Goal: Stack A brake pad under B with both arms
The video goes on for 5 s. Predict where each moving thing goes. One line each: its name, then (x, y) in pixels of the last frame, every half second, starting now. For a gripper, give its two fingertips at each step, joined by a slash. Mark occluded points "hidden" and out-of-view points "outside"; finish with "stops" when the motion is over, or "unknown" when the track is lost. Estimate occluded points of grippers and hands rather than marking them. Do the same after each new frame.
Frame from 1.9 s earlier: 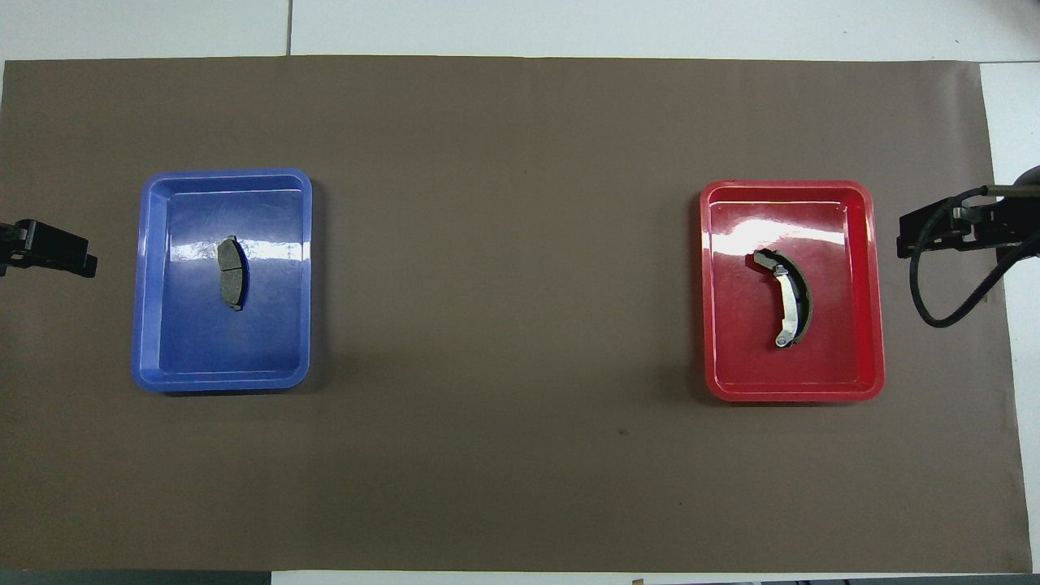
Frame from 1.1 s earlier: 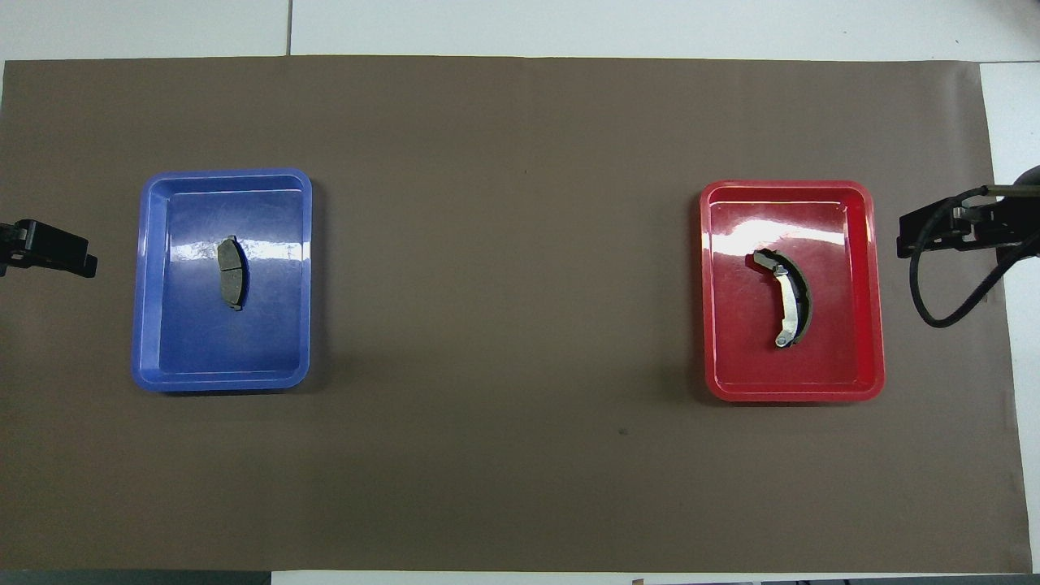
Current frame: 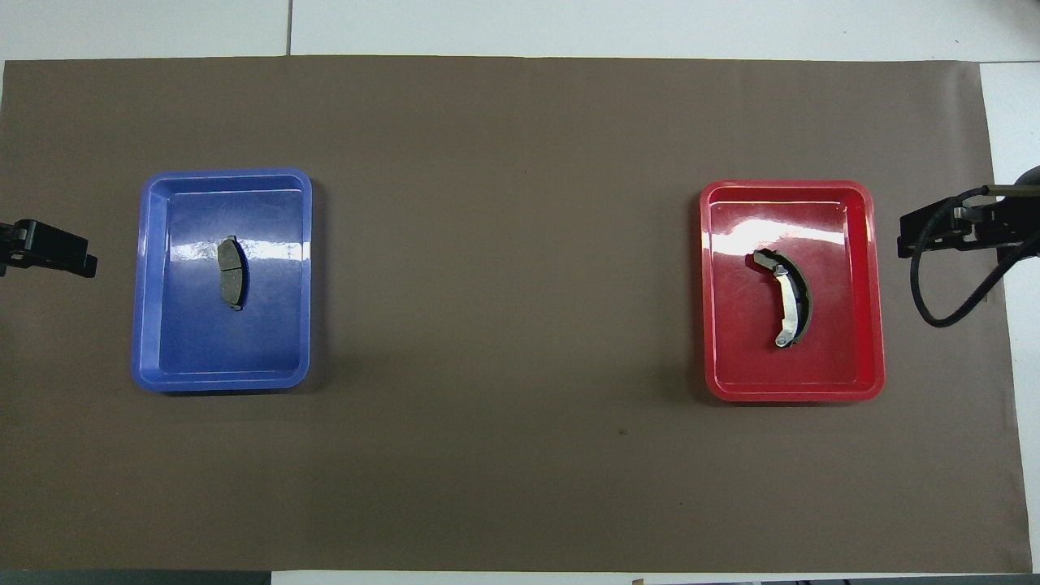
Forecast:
small dark flat brake pad: (232, 273) (232, 273) (232, 273) (232, 273) (232, 273) (232, 273) (230, 272) (245, 265) (372, 260) (475, 272) (491, 279)
robot's left gripper: (78, 264)/outside (80, 264)/outside (140, 252)/(65, 250) (222, 267)/(161, 267) (255, 279)/(201, 284) (258, 268)/(205, 272) (240, 262)/(214, 265) (240, 248)/(215, 249) (388, 247)/(362, 245) (491, 262)/(467, 263) (510, 269)/(482, 271)
robot's right gripper: (1001, 252)/(907, 246) (1001, 252)/(907, 246) (1001, 252)/(907, 246) (1002, 252)/(907, 246) (1002, 252)/(907, 246) (1002, 252)/(908, 246) (1003, 252)/(908, 246) (1003, 253)/(909, 247) (974, 249)/(889, 245) (855, 266)/(793, 272) (825, 287)/(770, 295)

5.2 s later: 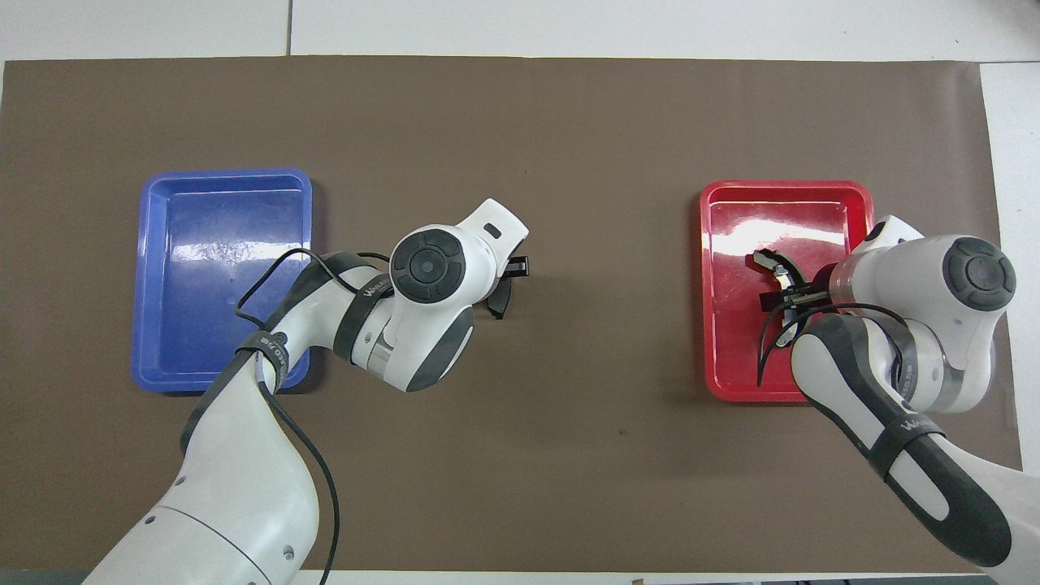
curved silver and black brake shoe: (788, 296) (787, 296) (751, 263) (604, 267) (523, 281) (507, 286) stops
robot's left gripper: (508, 262)/(464, 266) (376, 221)/(313, 225) (211, 222)/(141, 215) (112, 261)/(32, 252) (89, 271)/(6, 263) (87, 269)/(5, 261) (86, 255)/(1, 254) stops
robot's right gripper: (820, 290)/(767, 299) (804, 293)/(779, 299) (771, 263)/(744, 265) (612, 273)/(585, 272) (540, 284)/(514, 283) (530, 287)/(504, 287) (528, 284)/(502, 284) (528, 284)/(501, 283) (540, 281)/(483, 281) (655, 220)/(592, 208) (817, 215)/(744, 203)

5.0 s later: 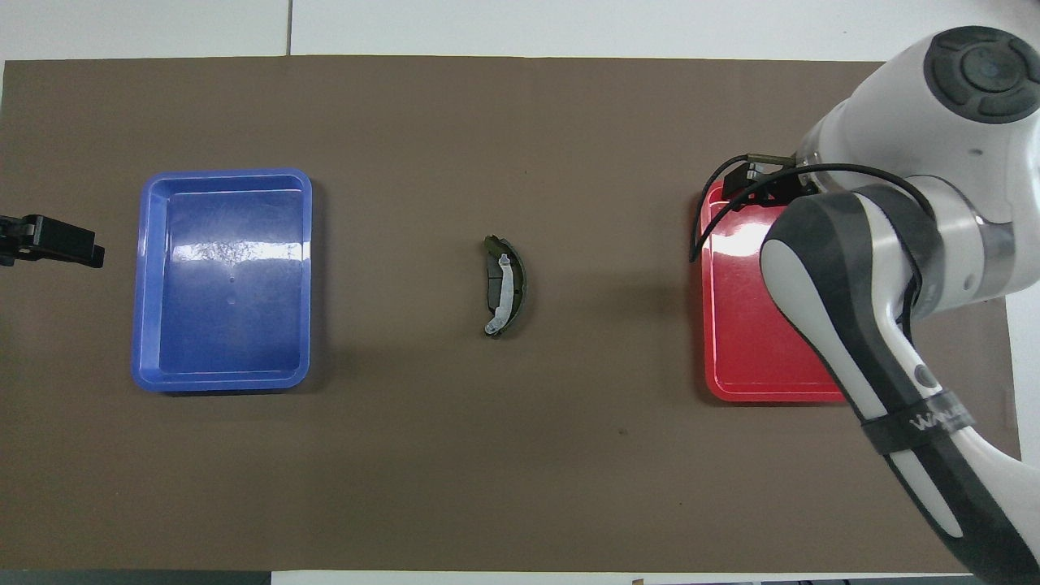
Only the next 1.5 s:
robot's right gripper: (813, 215)/(740, 202) (968, 237)/(881, 224) (1009, 262)/(913, 253) (1000, 269)/(903, 264)

